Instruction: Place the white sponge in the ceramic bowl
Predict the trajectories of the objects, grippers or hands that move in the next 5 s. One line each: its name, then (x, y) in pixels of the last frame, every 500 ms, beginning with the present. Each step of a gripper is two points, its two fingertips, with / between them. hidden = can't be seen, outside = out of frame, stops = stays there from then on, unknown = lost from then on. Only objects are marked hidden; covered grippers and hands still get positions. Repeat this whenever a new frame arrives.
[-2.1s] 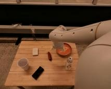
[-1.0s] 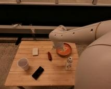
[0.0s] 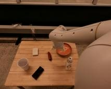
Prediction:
robot's right gripper: (52, 50)/(64, 51) (52, 50)/(64, 51) (52, 50)/(64, 51) (52, 50)/(64, 51) (52, 50)/(64, 51) (49, 50)/(61, 50) (38, 50)/(50, 48) (31, 50)/(43, 48) (29, 53)/(40, 50) (28, 54)/(39, 51) (28, 54)/(38, 51)

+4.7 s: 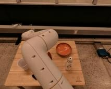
robot's right gripper: (28, 55)/(38, 51) (28, 54)/(38, 51) (29, 54)/(38, 51) (32, 53)/(37, 52) (35, 49)/(35, 49) (40, 41)/(40, 41) (48, 39)/(48, 39) (54, 40)/(55, 40) (60, 43)/(61, 43) (59, 45)/(64, 46) (58, 45)/(68, 47)

